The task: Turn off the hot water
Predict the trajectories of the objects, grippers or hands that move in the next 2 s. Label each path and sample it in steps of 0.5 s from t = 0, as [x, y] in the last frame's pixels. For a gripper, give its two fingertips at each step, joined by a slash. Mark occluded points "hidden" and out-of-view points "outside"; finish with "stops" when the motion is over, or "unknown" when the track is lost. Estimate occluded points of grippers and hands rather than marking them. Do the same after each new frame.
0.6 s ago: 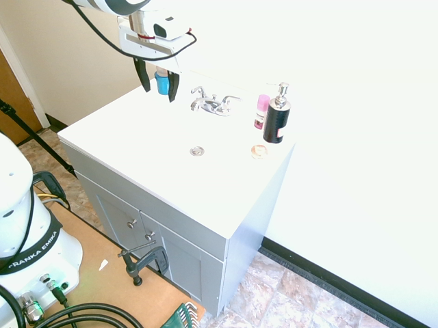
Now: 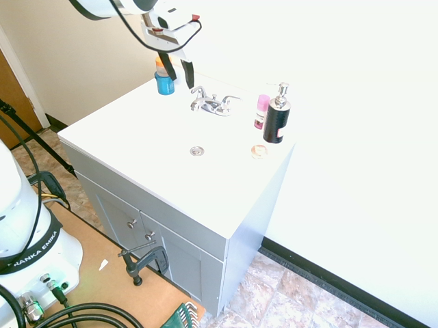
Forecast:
robot gripper with black fingers: [174, 80]/[191, 88] [192, 84]/[206, 89] [196, 85]/[209, 90] [193, 85]/[205, 90] [189, 85]/[201, 90]

